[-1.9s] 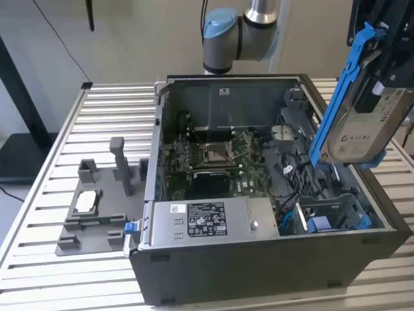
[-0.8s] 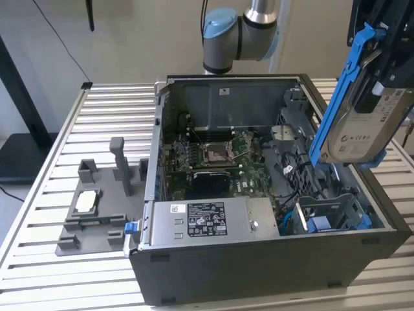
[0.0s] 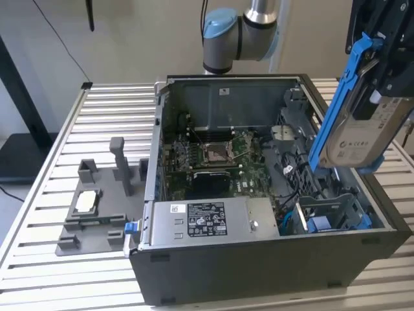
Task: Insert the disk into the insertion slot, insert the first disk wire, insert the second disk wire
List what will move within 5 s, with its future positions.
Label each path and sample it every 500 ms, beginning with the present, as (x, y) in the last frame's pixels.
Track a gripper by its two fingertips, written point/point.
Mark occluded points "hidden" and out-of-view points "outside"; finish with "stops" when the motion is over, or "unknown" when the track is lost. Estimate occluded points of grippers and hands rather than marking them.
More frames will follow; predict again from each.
hard disk in blue caddy: (367, 111) (365, 120) (364, 129) (362, 138) (360, 146) (357, 152) (354, 158) (351, 163) (350, 166) (349, 168) (349, 169)
black two-finger gripper: (361, 119)/(355, 107) (360, 127)/(354, 115) (359, 135)/(353, 123) (358, 143)/(352, 131) (356, 152)/(351, 139) (354, 157)/(348, 145) (351, 163)/(345, 150) (348, 169)/(343, 156) (347, 172)/(342, 159) (346, 174)/(341, 161) (345, 175)/(340, 162)

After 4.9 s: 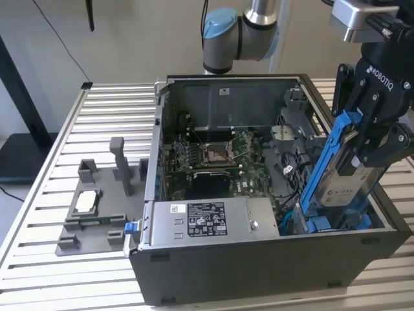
hard disk in blue caddy: (349, 169) (349, 169) (349, 171) (348, 174) (345, 180) (343, 183) (342, 186) (341, 189) stops
black two-finger gripper: (345, 175)/(340, 162) (345, 175)/(340, 162) (345, 176)/(340, 163) (344, 180)/(339, 167) (341, 185)/(336, 172) (339, 188)/(334, 175) (338, 191)/(333, 178) (338, 193)/(332, 180) (339, 193)/(331, 178) stops

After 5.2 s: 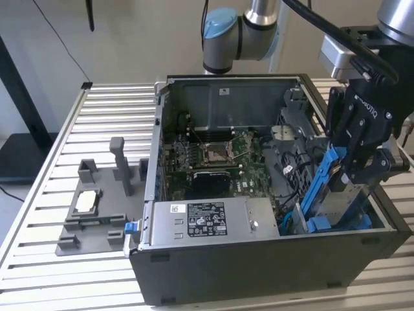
black two-finger gripper: (336, 190)/(329, 175) (336, 192)/(327, 173) (336, 194)/(325, 171) (336, 195)/(322, 168) (336, 196)/(321, 167) (336, 196)/(321, 167) (339, 199)/(319, 164) (340, 200)/(319, 163) (336, 198)/(321, 166) (332, 191)/(326, 178) (332, 190)/(326, 178)

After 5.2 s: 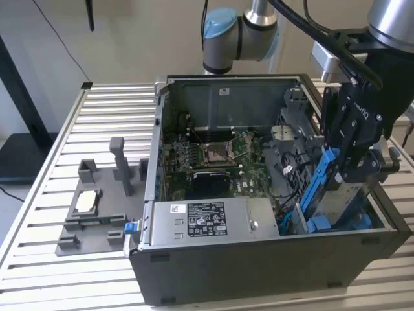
hard disk in blue caddy: (336, 192) (335, 192) (333, 197) (328, 209) (324, 220) (321, 229) stops
black two-finger gripper: (332, 190)/(326, 178) (330, 190)/(325, 178) (329, 190)/(324, 176) (330, 188)/(323, 172) (330, 187)/(322, 167) (331, 184)/(322, 163) (335, 177)/(326, 156) (337, 172)/(328, 152) (339, 170)/(329, 150) (343, 167)/(333, 147) (345, 166)/(335, 146)

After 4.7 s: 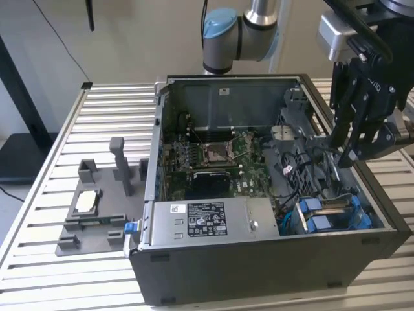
black two-finger gripper: (345, 167)/(334, 146) (346, 165)/(336, 145) (349, 163)/(338, 144) (351, 163)/(342, 143) (353, 163)/(344, 144) (353, 164)/(345, 145) (353, 165)/(345, 146) (353, 166)/(344, 148) (353, 166)/(344, 149) (352, 167)/(343, 151) (350, 167)/(343, 154)

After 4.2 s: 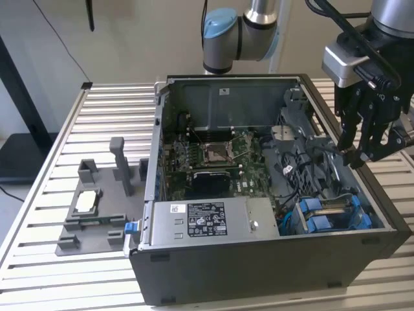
black two-finger gripper: (353, 167)/(343, 149) (351, 167)/(343, 152) (349, 168)/(343, 155) (348, 168)/(342, 158) (346, 169)/(342, 160) (345, 171)/(341, 163) (343, 174)/(340, 165) (342, 177)/(338, 168) (343, 181)/(339, 172) stops

